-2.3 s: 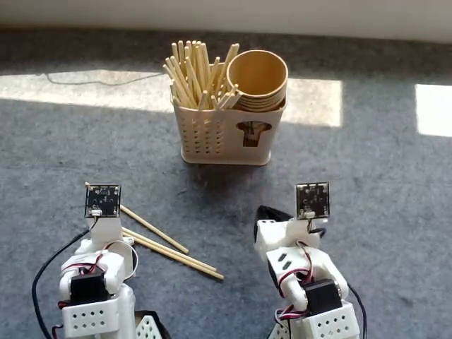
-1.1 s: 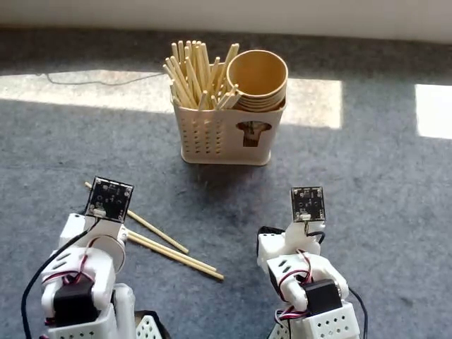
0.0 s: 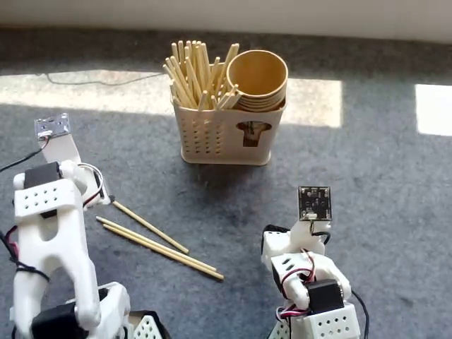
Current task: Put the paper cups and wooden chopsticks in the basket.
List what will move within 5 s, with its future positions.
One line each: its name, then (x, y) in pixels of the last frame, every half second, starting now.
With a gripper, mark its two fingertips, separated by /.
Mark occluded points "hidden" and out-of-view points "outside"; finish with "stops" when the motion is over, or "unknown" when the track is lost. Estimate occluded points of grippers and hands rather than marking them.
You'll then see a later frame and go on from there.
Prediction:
wooden chopstick: (136, 218) (136, 218) (107, 213) (115, 173) (108, 132) (129, 79) (170, 50) (185, 51) (198, 76) (198, 90) (198, 90)
wooden chopstick: (156, 244) (156, 244) (129, 268) stops
wooden chopstick: (163, 251) (163, 251) (133, 285) stops
left gripper: (82, 203)/(113, 198) (86, 195)/(107, 190) (90, 174)/(95, 173) (102, 128)/(107, 126) (92, 78)/(97, 77) (103, 28)/(108, 27) outside (174, 4)/(179, 4) (186, 25)/(215, 30) (157, 42)/(186, 44) (116, 59)/(147, 58)

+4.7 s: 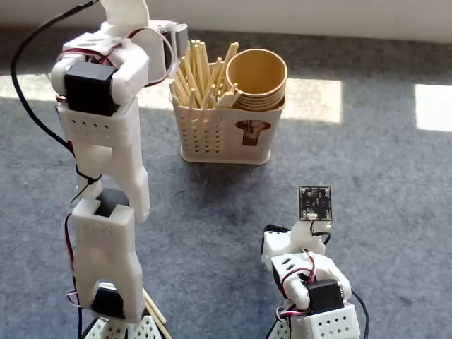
wooden chopstick: (129, 268) (129, 268) (129, 268) (129, 268) (129, 268) (129, 268) (129, 268) (128, 271) (119, 271) (101, 250) (99, 216)
wooden chopstick: (133, 285) (133, 285) (133, 285) (133, 285) (133, 285) (133, 285) (133, 285) (133, 285) (128, 276) (107, 249) (100, 216)
left gripper: (155, 43)/(184, 45) (90, 70)/(121, 66) (75, 147)/(108, 141) (73, 186)/(104, 179) (71, 225)/(100, 218) (85, 236)/(114, 229) (98, 247)/(129, 241) (106, 250)/(124, 246) (103, 240)/(109, 238) (87, 213)/(93, 211) (83, 176)/(88, 174)

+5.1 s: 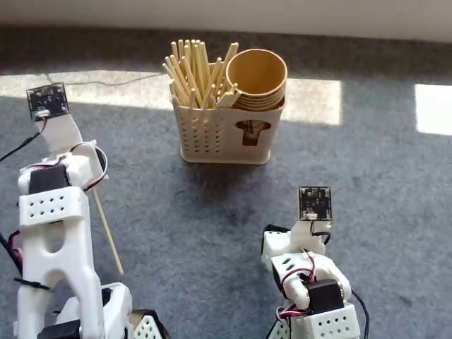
wooden chopstick: (100, 209) (101, 154) (122, 82) (156, 44) (179, 51) (192, 76) (193, 85) (194, 89) stops
wooden chopstick: (100, 209) (101, 154) (125, 82) (158, 44) (182, 51) (198, 75) (199, 85) (199, 90) stops
left gripper: (83, 168)/(88, 166) (81, 102)/(87, 101) (101, 24)/(110, 23) outside (174, 2)/(182, 1) (178, 30)/(208, 33) (163, 46)/(195, 48) (137, 79)/(170, 82) (124, 124)/(155, 127) (129, 160)/(146, 160) (137, 192)/(144, 193)
right gripper: (287, 242)/(294, 242) (287, 242)/(294, 242) (291, 241)/(297, 241) (292, 241)/(298, 241) (292, 241)/(298, 241) (292, 241)/(298, 241) (292, 241)/(298, 241) (292, 241)/(298, 241) (292, 241)/(298, 241) (292, 243)/(298, 243) (293, 252)/(299, 252)

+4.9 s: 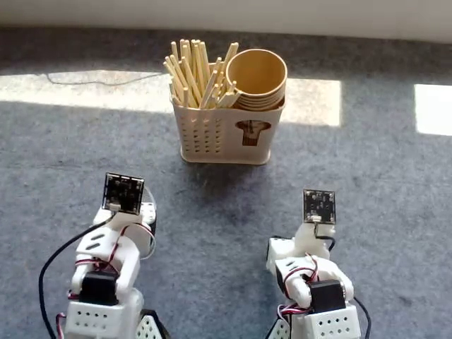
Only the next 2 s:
left gripper: (138, 185)/(145, 186) (134, 222)/(140, 223) (131, 244)/(137, 245) stops

